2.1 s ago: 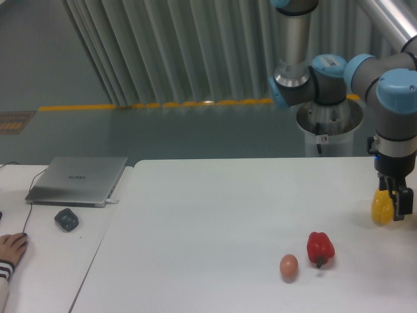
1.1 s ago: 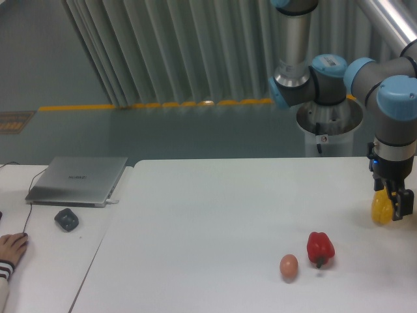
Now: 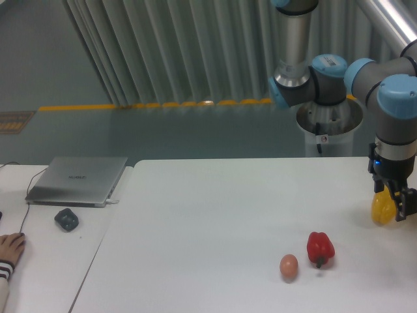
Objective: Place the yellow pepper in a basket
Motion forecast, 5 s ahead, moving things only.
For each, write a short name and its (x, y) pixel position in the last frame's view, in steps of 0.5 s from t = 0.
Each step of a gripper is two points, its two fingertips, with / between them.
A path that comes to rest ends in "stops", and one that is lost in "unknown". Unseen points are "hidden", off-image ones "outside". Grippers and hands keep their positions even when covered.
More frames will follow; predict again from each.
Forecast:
gripper: (401, 218)/(380, 192) (402, 218)/(380, 192) (407, 216)/(384, 191) (407, 216)/(384, 191) (403, 204)/(378, 179) (405, 206)/(375, 185) (406, 213)/(372, 195) (395, 216)/(362, 197) (395, 215)/(363, 196) (397, 215)/(365, 196) (406, 211)/(373, 192)

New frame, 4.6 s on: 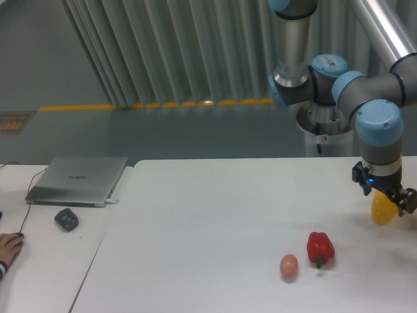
yellow bell pepper: (386, 205) (386, 205) (386, 205) (386, 205) (386, 205) (386, 204) (387, 200) (393, 200) (398, 202) hidden hidden
gripper: (403, 212)/(370, 193) (406, 211)/(373, 193) (406, 213)/(374, 194) (399, 215)/(370, 195) (397, 215)/(369, 196) (394, 215)/(369, 197) (390, 212)/(375, 201) (389, 206)/(377, 196) (409, 219)/(397, 207) outside outside

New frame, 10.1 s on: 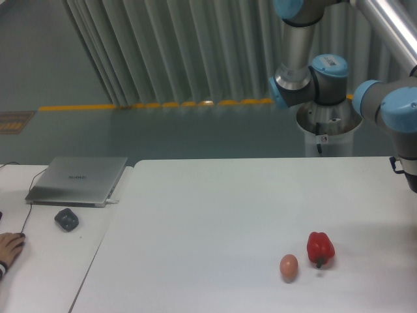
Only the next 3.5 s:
gripper: outside outside outside outside outside outside/(406, 211) (393, 231)/(373, 204) (376, 229)/(359, 201)

